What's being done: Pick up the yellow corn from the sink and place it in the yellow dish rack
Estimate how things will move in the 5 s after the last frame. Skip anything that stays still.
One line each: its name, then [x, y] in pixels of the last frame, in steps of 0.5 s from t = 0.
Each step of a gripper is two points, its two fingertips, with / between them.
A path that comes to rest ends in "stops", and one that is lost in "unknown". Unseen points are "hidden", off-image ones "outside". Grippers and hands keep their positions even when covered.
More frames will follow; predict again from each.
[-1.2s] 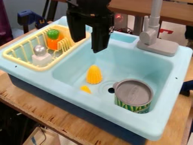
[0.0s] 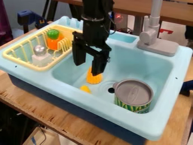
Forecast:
yellow toy corn: [94, 75] [95, 75] [94, 70] [86, 51] [63, 30] [49, 34] [36, 38] [35, 41] [45, 44] [51, 50] [52, 52]
black robot gripper: [80, 64]/[97, 74] [84, 69]/[97, 76] [85, 67]/[95, 70] [74, 49]/[86, 51] [50, 26]/[64, 28] [38, 31]/[51, 33] [25, 35]/[38, 37] [25, 39]/[37, 40] [35, 43]/[47, 45] [41, 48]/[53, 50] [41, 42]/[57, 44]

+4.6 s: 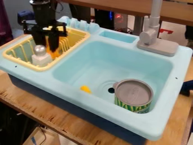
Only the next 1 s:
black robot gripper: [42, 48]/[53, 51] [41, 40]/[58, 42] [41, 32]/[63, 33]

